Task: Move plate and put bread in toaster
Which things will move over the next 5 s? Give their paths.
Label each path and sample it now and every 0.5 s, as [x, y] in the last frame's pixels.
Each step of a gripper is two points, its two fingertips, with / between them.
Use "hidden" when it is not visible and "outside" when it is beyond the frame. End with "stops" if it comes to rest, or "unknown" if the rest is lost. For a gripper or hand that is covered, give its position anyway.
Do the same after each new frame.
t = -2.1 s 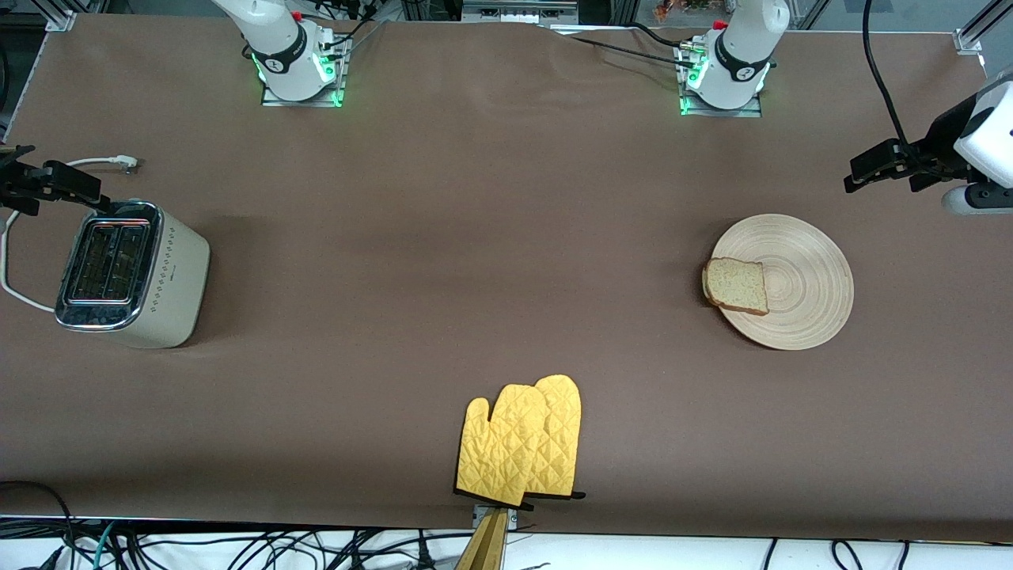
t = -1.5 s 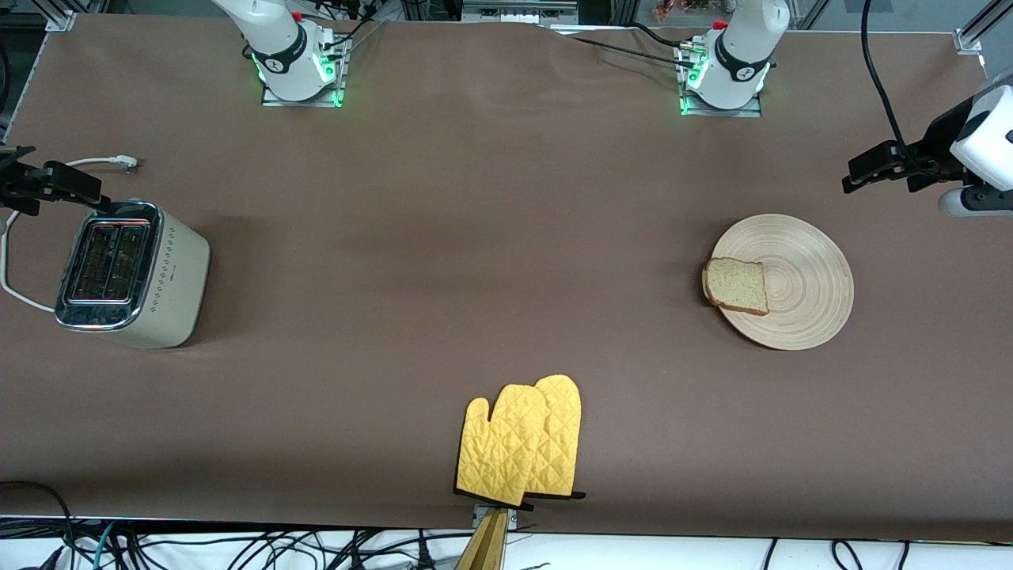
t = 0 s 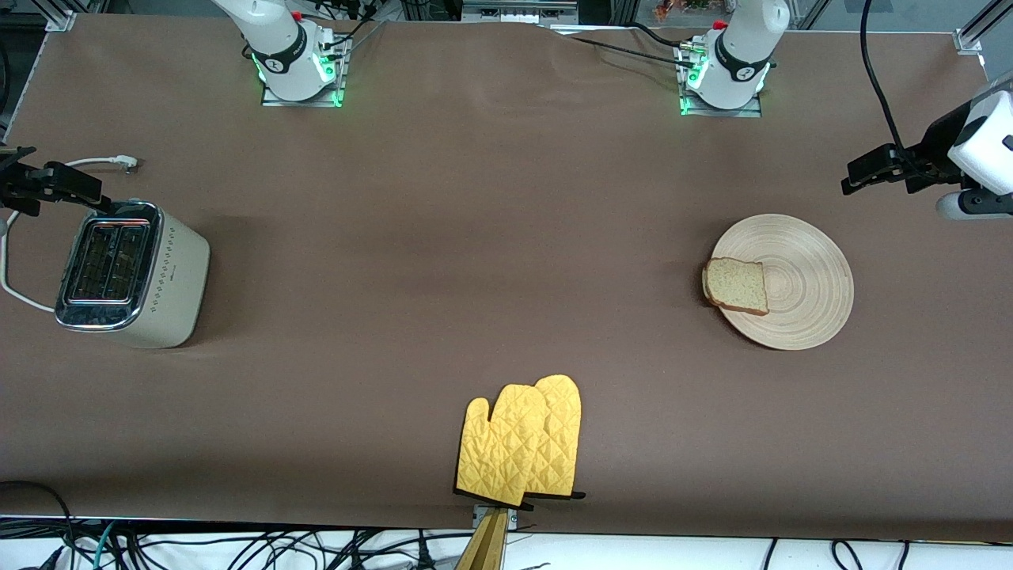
robot's left gripper: [846, 188]/[905, 186] [848, 189]/[906, 186] [862, 203]/[923, 199] [876, 207]/[936, 201] [917, 226]/[977, 221] [923, 239]/[972, 241] [922, 254]/[954, 264] [896, 264]/[912, 277] [871, 265]/[878, 279] [849, 268]/[850, 282] [836, 270]/[834, 285]

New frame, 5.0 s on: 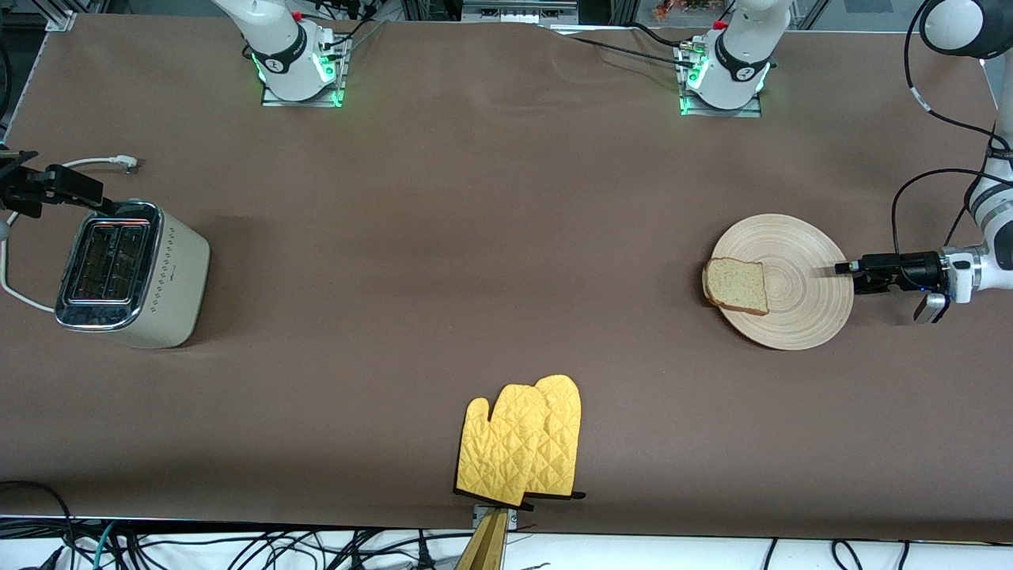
round wooden plate: [782, 282] [782, 282] [779, 280] [776, 280] [773, 280] [765, 285] [748, 297] [731, 310] [665, 320] [579, 307] [540, 295]
slice of bread: [736, 285] [736, 285] [733, 285] [729, 280] [727, 269] [718, 274] [700, 286] [681, 297] [612, 313] [527, 300] [491, 290]
robot's left gripper: [836, 270]/[833, 285] [830, 272]/[828, 284] [825, 274]/[824, 281] [821, 276]/[821, 278] [819, 277]/[819, 279] [811, 282]/[811, 283] [802, 286]/[801, 287] [783, 304]/[783, 305] [714, 312]/[714, 313] [629, 295]/[630, 296] [587, 282]/[588, 282]

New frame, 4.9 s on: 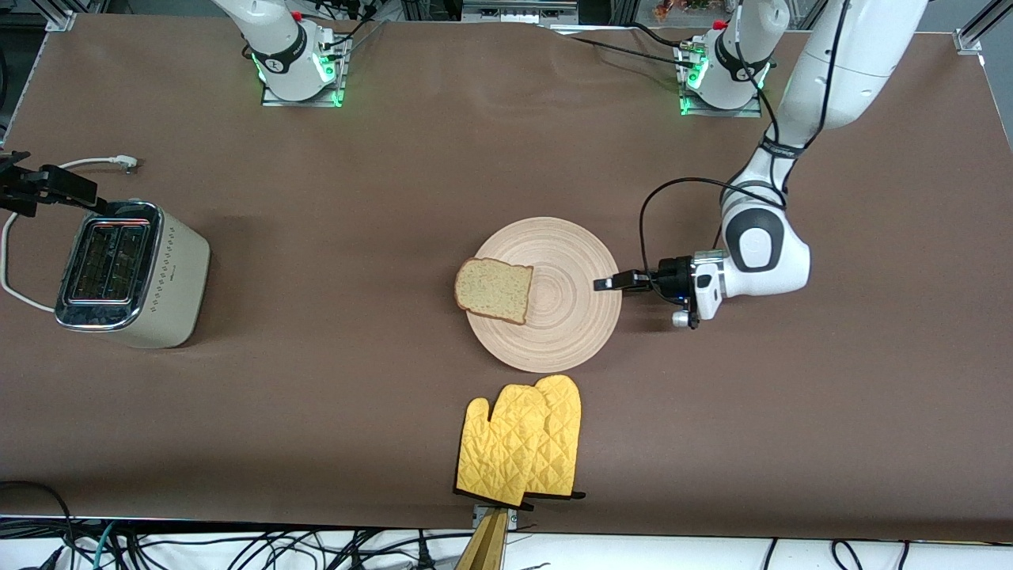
round wooden plate: [543, 295] [529, 295] [515, 295] [506, 295] stops
slice of bread: [494, 290] [480, 291] [467, 292] stops
robot's left gripper: [594, 285]/[595, 285] [568, 279]/[569, 279] [557, 282]/[558, 282] [552, 283]/[554, 284] [557, 289]/[567, 292] [661, 309]/[677, 311] [747, 277]/[779, 280] [795, 244]/[847, 243] [837, 223]/[897, 213] [874, 218]/[935, 206] [877, 214]/[938, 200]
robot's right gripper: [37, 210]/[101, 208] [37, 210]/[101, 208] [37, 210]/[101, 208] [38, 210]/[101, 209] [58, 218]/[120, 215] [69, 220]/[130, 216] [152, 236]/[202, 237] [273, 278]/[314, 281] [341, 302]/[376, 308] [386, 298]/[422, 303] [404, 292]/[437, 299]

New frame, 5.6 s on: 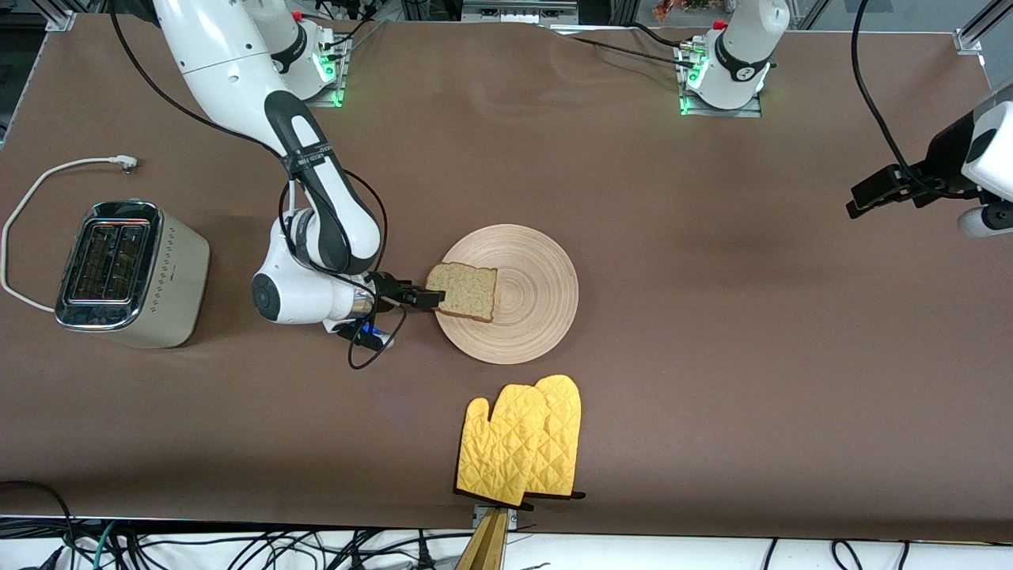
slice of bread: [462, 291] [462, 291] [462, 291] [463, 291] [462, 292] [440, 294] [375, 291] [238, 260] [114, 242] [58, 242] [54, 254]
robot's right gripper: [411, 284]/[442, 294] [413, 283]/[440, 292] [419, 282]/[441, 288] [423, 281]/[440, 286] [431, 283]/[435, 284] [421, 286]/[424, 287] [352, 281]/[354, 282] [209, 248]/[213, 248] [58, 221]/[63, 222] [9, 233]/[15, 233] [10, 247]/[15, 247]

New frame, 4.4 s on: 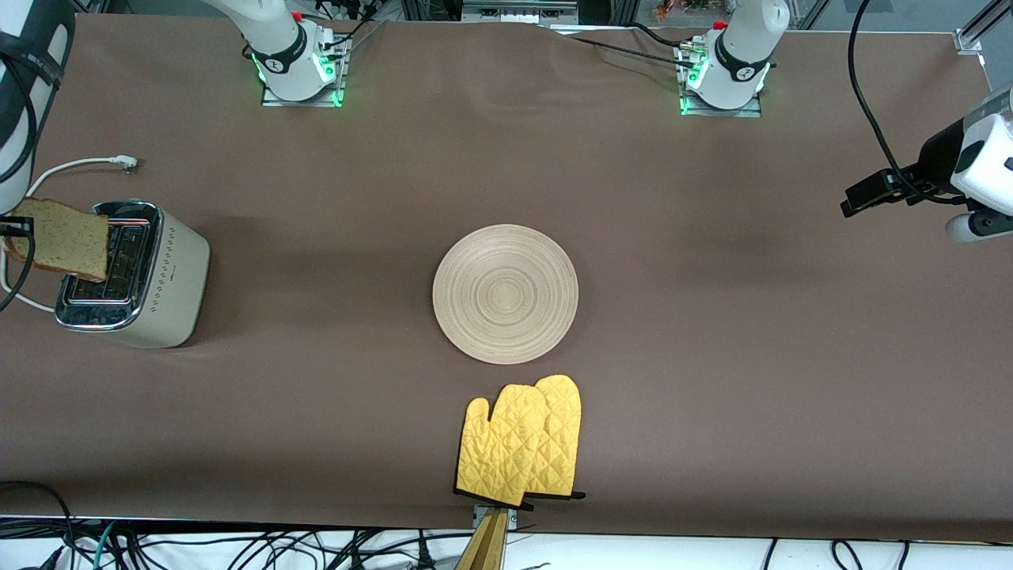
slice of bread: [59, 239] [55, 250] [53, 260] [55, 261] [54, 257] [59, 257] [74, 264] [81, 266] stops
robot's right gripper: [15, 225]/[20, 226] [8, 246]/[13, 246] [11, 248]/[16, 248] [11, 248]/[16, 248] [3, 242]/[8, 243] [9, 242]/[14, 243] [45, 255]/[49, 256] [68, 266]/[72, 266] [68, 268]/[72, 269] [59, 270]/[63, 271] [65, 271]/[72, 273]

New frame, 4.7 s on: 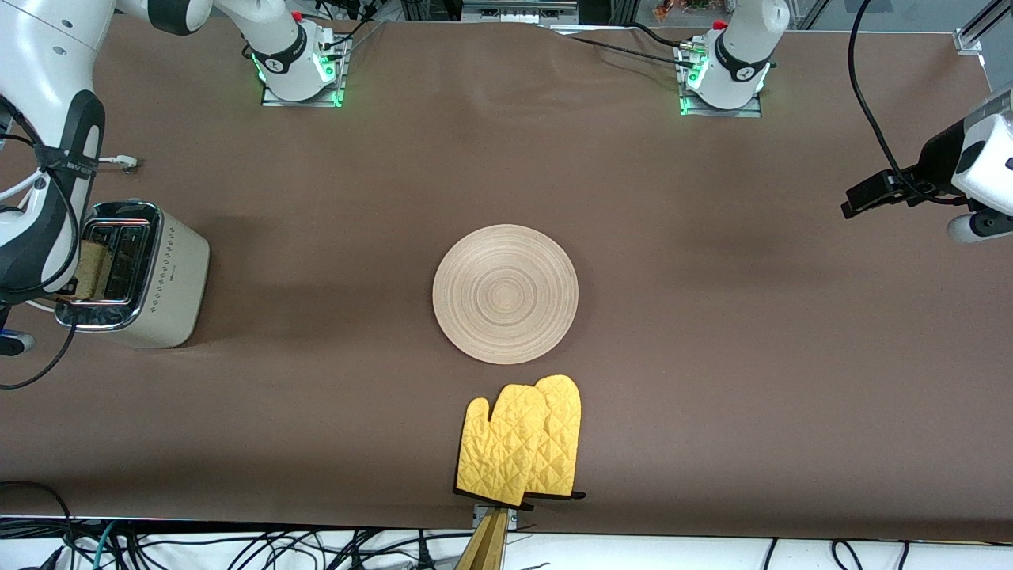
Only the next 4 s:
robot's right gripper: [61, 271]/[65, 272] [61, 272]/[82, 276] [41, 269]/[98, 280] [17, 253]/[83, 258] [104, 253]/[167, 248] [130, 234]/[190, 227] [92, 228]/[153, 221] [51, 193]/[116, 189] [55, 196]/[119, 194]

